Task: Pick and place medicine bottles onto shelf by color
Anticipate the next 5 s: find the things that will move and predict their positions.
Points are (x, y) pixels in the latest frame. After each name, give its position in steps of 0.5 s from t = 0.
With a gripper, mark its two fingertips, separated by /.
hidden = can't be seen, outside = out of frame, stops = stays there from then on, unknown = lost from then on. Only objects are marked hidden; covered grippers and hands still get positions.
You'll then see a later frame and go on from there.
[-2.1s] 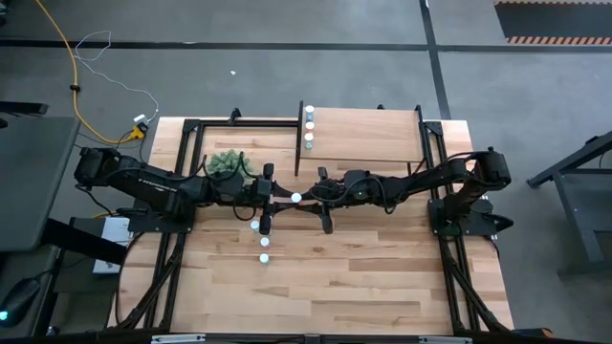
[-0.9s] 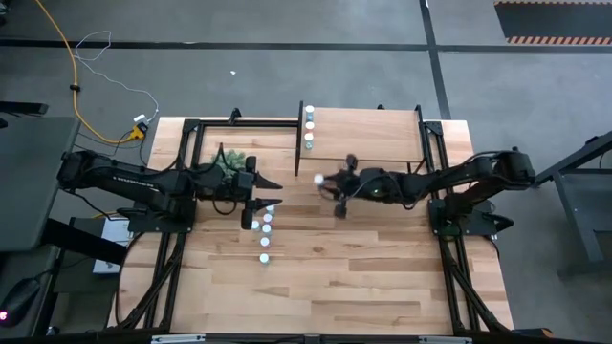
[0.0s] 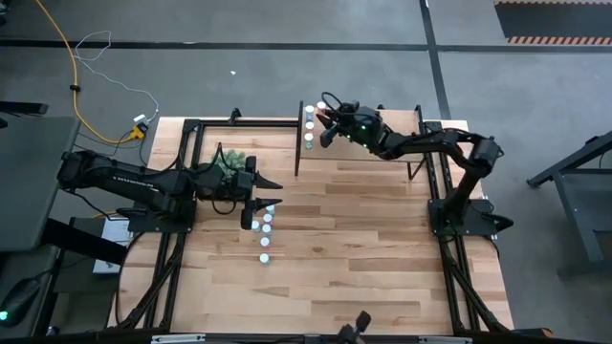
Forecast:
robot's left gripper: (283, 188)/(282, 199) (283, 188)/(282, 199) (283, 188)/(282, 199) (283, 188)/(282, 199) (283, 188)/(282, 199) (283, 187)/(282, 199) (282, 190)/(282, 201) (271, 189)/(270, 201) stops
robot's right gripper: (317, 115)/(320, 112) (318, 117)/(321, 114) (317, 119)/(321, 115) (317, 120)/(321, 116) (317, 123)/(325, 116) (332, 133)/(340, 123) (311, 188)/(315, 173) (297, 216)/(299, 202) (274, 215)/(276, 202) (269, 212)/(271, 199) (269, 211)/(271, 203)

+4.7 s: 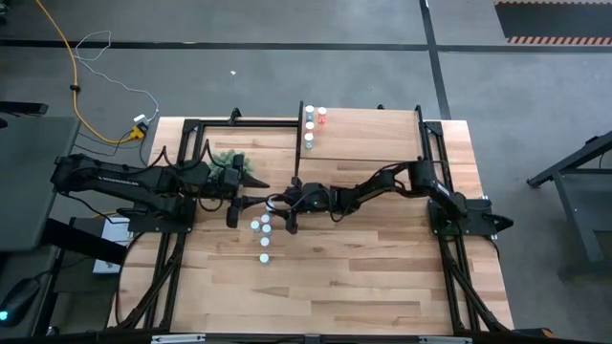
green medicine bottle with white cap: (271, 210) (271, 210) (271, 210) (271, 210) (271, 210) (271, 210) (271, 210) (271, 210) (279, 211) (288, 213) hidden
robot's right gripper: (269, 212)/(271, 202) (269, 211)/(271, 204) (269, 213)/(271, 205) (269, 213)/(270, 205) (269, 213)/(270, 205) (269, 212)/(270, 206) (270, 212)/(270, 207) (271, 211)/(271, 205) (276, 214)/(276, 208) (296, 213)/(296, 207) (315, 217)/(315, 211)

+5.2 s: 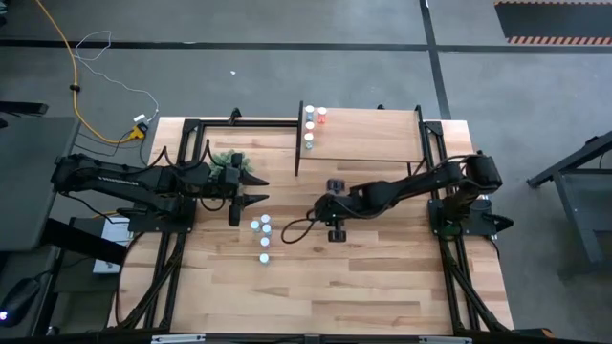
green medicine bottle with white cap: hidden (341, 200) (352, 161) (343, 148) (333, 135) (324, 122) stops
robot's right gripper: (321, 216)/(321, 210) (340, 203)/(341, 197) (353, 164)/(356, 158) (348, 148)/(351, 143) (321, 130)/(325, 126) (321, 123)/(326, 119) (320, 124)/(324, 120) (320, 123)/(324, 119) (319, 125)/(324, 120) (320, 125)/(329, 117) (329, 166)/(335, 156)

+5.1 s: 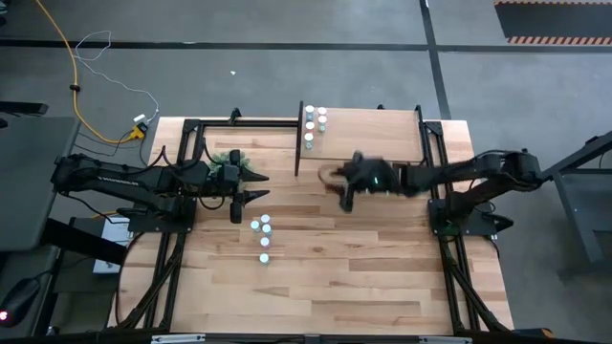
blue medicine bottle with white cap: (255, 226) (255, 226) (255, 226) (255, 226) (255, 226) (255, 226) hidden hidden hidden (252, 223) (266, 200)
robot's left gripper: (269, 179)/(270, 191) (268, 195)/(267, 206) (262, 214)/(260, 226) (255, 219)/(255, 232) (256, 220)/(256, 232) (256, 220)/(256, 232) (257, 218)/(257, 230) (257, 219)/(258, 229) (257, 222)/(257, 229) (254, 221)/(254, 228) (266, 196)/(266, 204)
robot's right gripper: (326, 182)/(330, 171) (324, 215)/(325, 202) stops

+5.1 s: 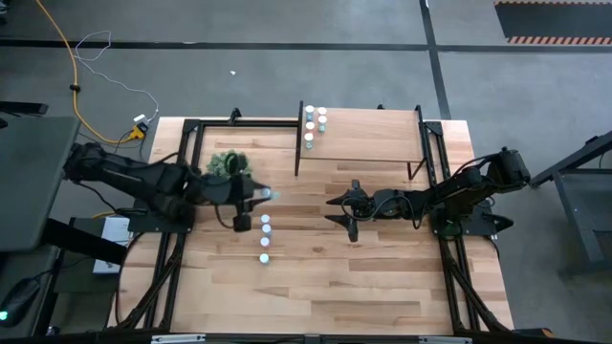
blue medicine bottle with white cap: (270, 194) (313, 161) hidden hidden hidden hidden hidden hidden (323, 132) stops
robot's left gripper: (271, 188)/(272, 196) (315, 155)/(316, 164) (326, 133)/(327, 140) (326, 131)/(326, 138) (324, 132)/(325, 139) (322, 129)/(323, 136) (323, 126)/(325, 137) (324, 122)/(326, 134) (321, 111)/(324, 123) (309, 148)/(310, 160) (276, 196)/(276, 208)

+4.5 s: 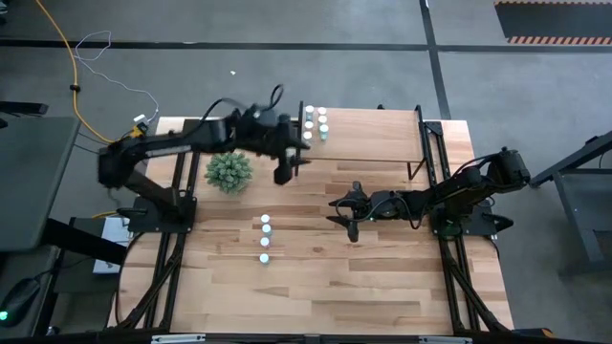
purple medicine bottle with white cap: (266, 220) (266, 220) (266, 220) (266, 220) (266, 220) (267, 220) (268, 219) (269, 218) (284, 205) (292, 194) (295, 197)
robot's left gripper: (309, 148)/(310, 160) (276, 196)/(276, 208) (267, 216)/(266, 228) (262, 212)/(260, 223) (262, 211)/(261, 223) (269, 213)/(268, 224) (271, 213)/(269, 224) (271, 215)/(271, 222) (290, 202)/(290, 209) (299, 190)/(300, 198) (302, 193)/(303, 201)
robot's right gripper: (326, 218)/(328, 206) (326, 217)/(328, 205) (326, 215)/(328, 203) (326, 215)/(328, 203) (326, 215)/(328, 203) (326, 215)/(328, 203) (326, 215)/(328, 203) (326, 215)/(328, 203) (324, 214)/(326, 202) (313, 213)/(314, 199) (294, 206)/(296, 192)

